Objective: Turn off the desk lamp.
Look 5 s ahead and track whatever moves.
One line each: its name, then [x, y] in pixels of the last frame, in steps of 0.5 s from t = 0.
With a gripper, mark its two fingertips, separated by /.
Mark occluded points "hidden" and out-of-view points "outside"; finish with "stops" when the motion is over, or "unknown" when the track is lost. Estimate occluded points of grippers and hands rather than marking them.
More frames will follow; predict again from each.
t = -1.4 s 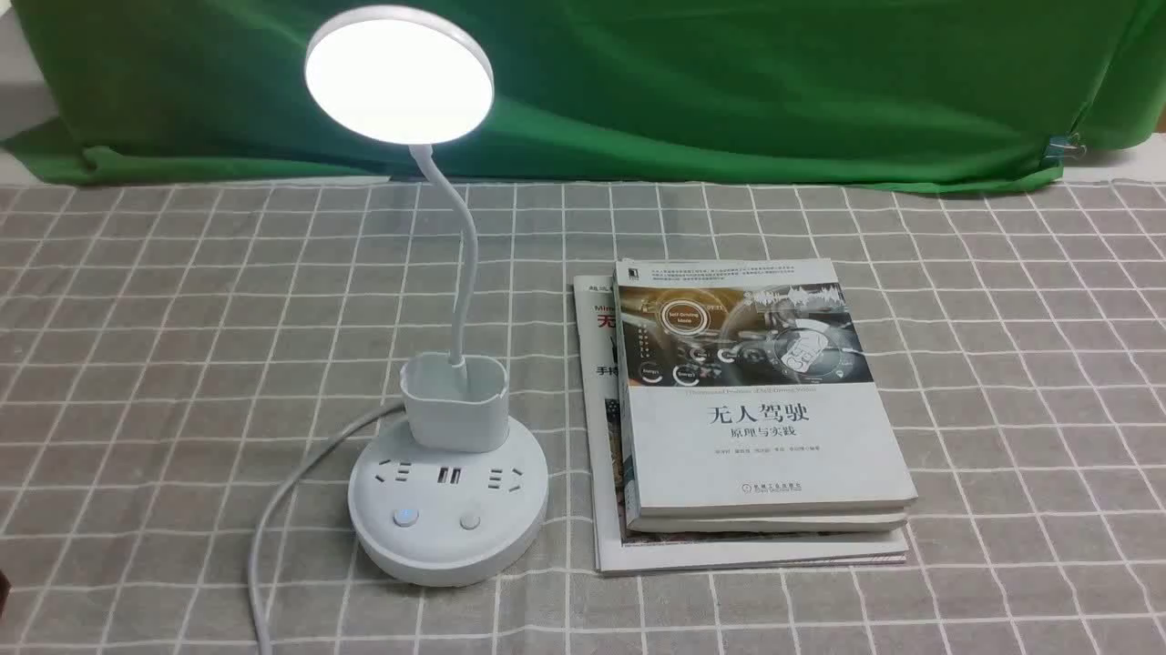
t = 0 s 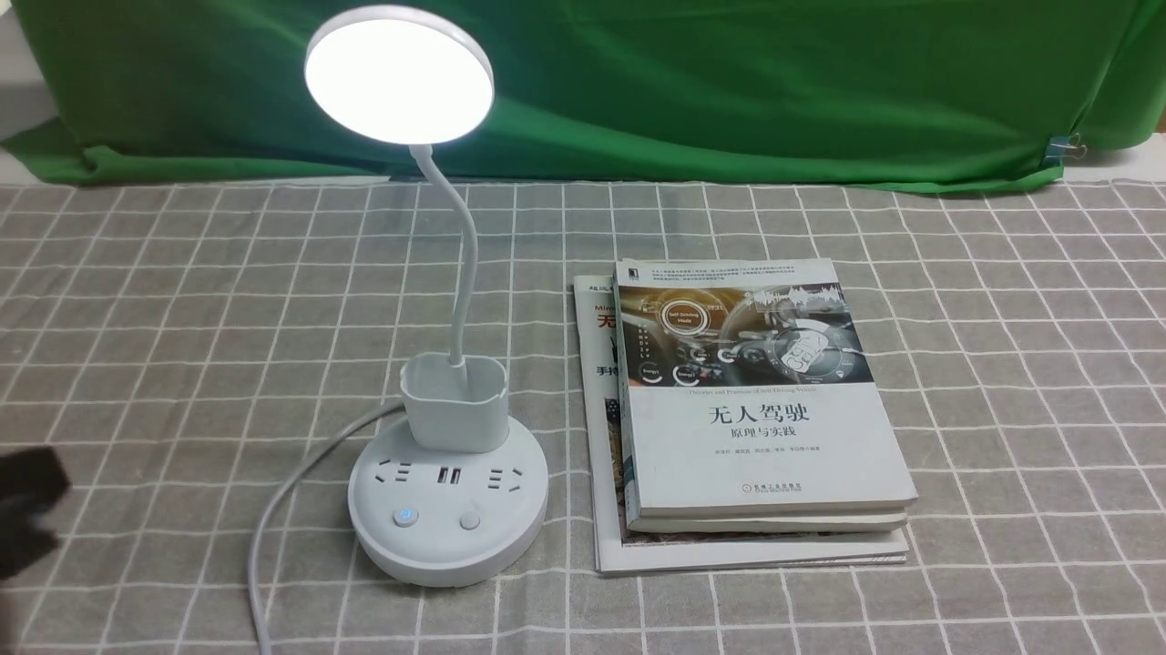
robot's left gripper: [40, 474]/[41, 474] [317, 500]/[317, 500] [495, 493]/[495, 493] [488, 514]/[488, 514] [498, 521]/[498, 521] [494, 497]/[494, 497] [500, 515]/[500, 515] [491, 498]/[491, 498] [488, 518]/[489, 518] [483, 494]/[483, 494] [386, 506]/[386, 506]

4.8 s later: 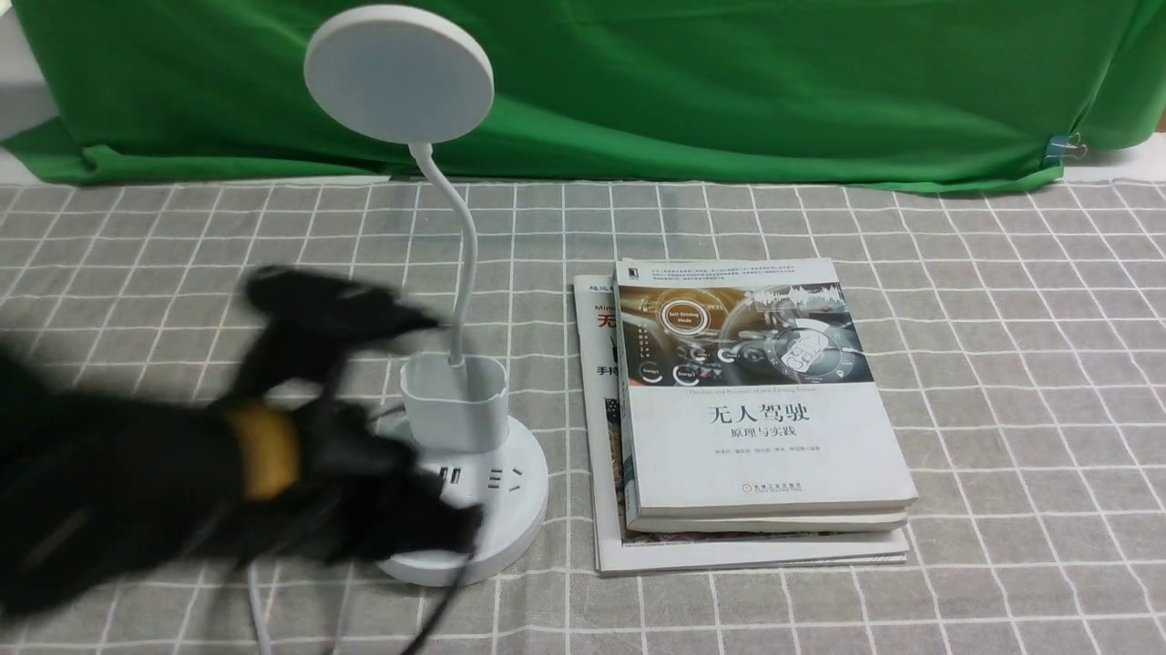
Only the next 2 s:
robot's left gripper: [427, 495]/[427, 495] [350, 530]/[350, 530] [282, 484]/[282, 484] outside [1, 586]/[1, 586]

